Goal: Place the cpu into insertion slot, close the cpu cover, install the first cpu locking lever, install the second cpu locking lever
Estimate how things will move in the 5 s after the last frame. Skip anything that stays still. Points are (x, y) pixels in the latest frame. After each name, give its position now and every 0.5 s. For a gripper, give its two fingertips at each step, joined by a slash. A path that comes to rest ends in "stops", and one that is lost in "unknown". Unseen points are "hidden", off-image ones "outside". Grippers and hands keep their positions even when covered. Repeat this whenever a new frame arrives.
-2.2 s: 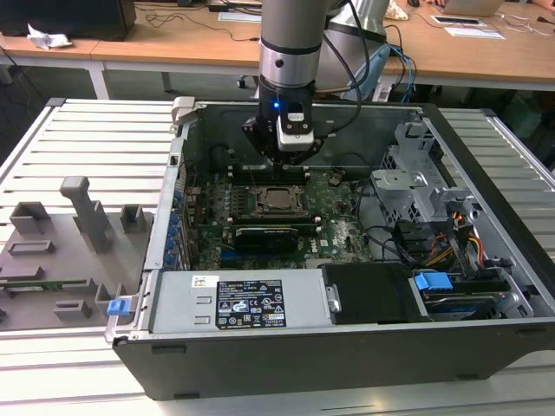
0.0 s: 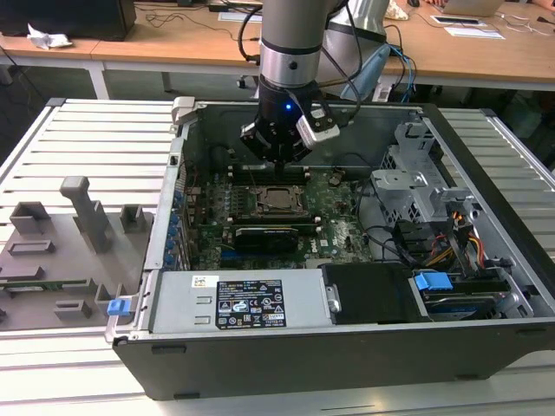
gripper: (278, 179)/(277, 179) (278, 179)/(277, 179) (276, 179)/(276, 179) (275, 178)/(274, 178) (265, 178)/(265, 178) (261, 178)/(261, 178) (259, 178)/(259, 178) (258, 178)/(257, 178) (255, 178)/(255, 178) (251, 178)/(251, 178) (247, 178)/(247, 178)

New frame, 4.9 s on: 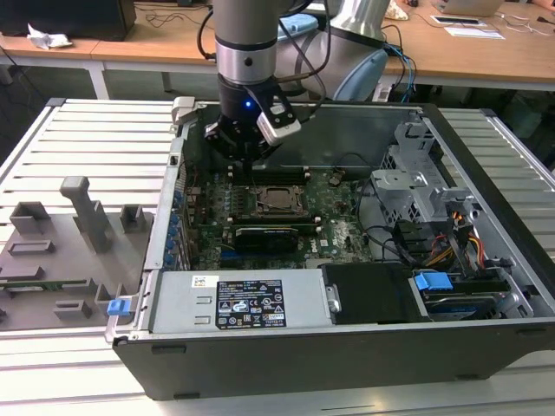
gripper: (247, 178)/(247, 178) (246, 178)/(246, 178) (244, 178)/(243, 178) (243, 176)/(242, 176) (241, 173)/(241, 173) (239, 170)/(239, 170) (239, 168)/(239, 168) (241, 167)/(240, 167) (244, 167)/(244, 167) stops

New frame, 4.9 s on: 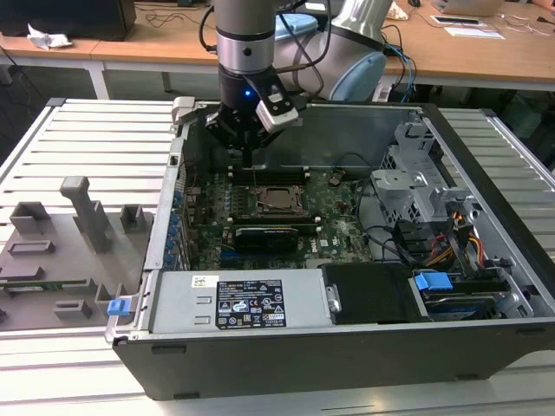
metal cpu locking lever: (255, 177) (264, 178) (272, 179) stops
gripper: (246, 167)/(246, 167) (250, 167)/(250, 167) (256, 167)/(255, 167) (258, 167)/(258, 167) (258, 165)/(258, 165) (258, 166)/(258, 166) (260, 168)/(259, 168) (263, 170)/(262, 170) stops

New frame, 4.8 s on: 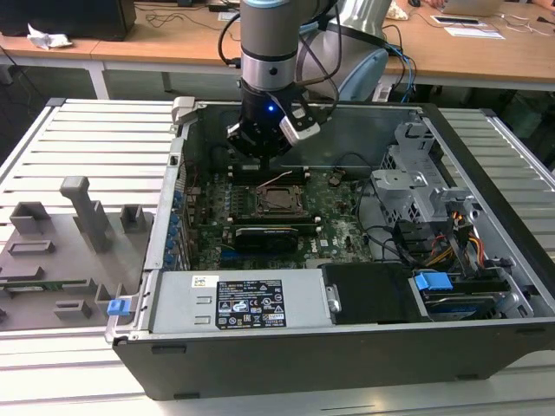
gripper: (263, 173)/(263, 173) (266, 173)/(266, 173) (269, 174)/(269, 174) (271, 175)/(271, 175) (274, 175)/(274, 175) (276, 175)/(275, 175) (279, 176)/(279, 176) (282, 177)/(282, 177) (284, 178)/(284, 178) stops

